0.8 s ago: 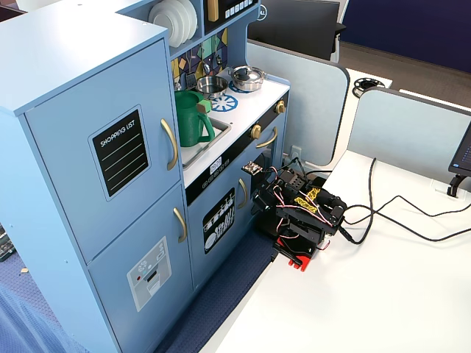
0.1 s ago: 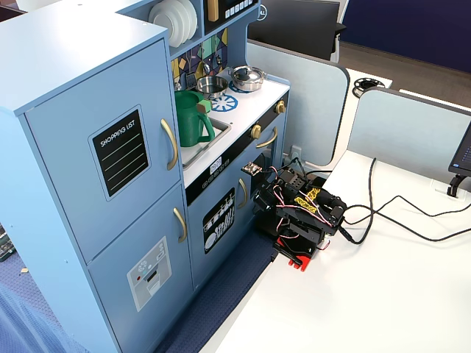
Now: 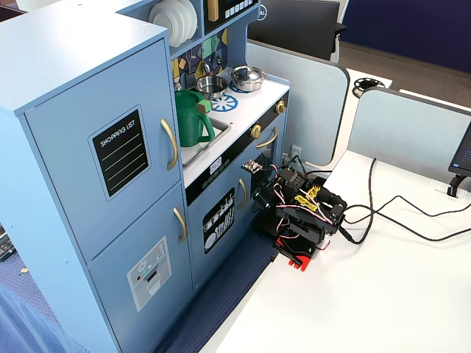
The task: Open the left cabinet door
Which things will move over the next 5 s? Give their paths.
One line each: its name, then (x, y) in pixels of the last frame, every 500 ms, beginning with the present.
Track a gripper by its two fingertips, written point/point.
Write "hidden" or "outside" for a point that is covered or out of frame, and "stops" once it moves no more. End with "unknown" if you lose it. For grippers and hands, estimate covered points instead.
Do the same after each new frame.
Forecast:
blue cabinet door with shopping list: (113, 146) (113, 146) (113, 146) (113, 146) (113, 146) (115, 148) (118, 149) (120, 150) (123, 152) (125, 153) (126, 154)
black robot gripper: (252, 210)/(255, 212) (220, 178)/(219, 182) (192, 152)/(190, 159) (182, 151)/(181, 162) (172, 150)/(173, 164) (172, 152)/(173, 166) (171, 153)/(172, 167) (174, 153)/(175, 167) (188, 145)/(188, 157) (203, 137)/(201, 148) (199, 141)/(197, 153)

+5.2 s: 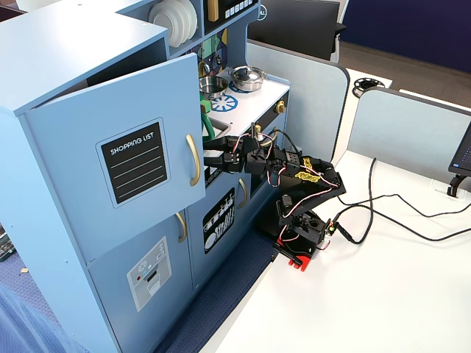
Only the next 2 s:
blue cabinet door with shopping list: (127, 154) (140, 173) stops
black robot gripper: (193, 146)/(191, 160) (200, 187)/(202, 201) (200, 153)/(199, 166) (247, 195)/(248, 200) (251, 207)/(254, 210)

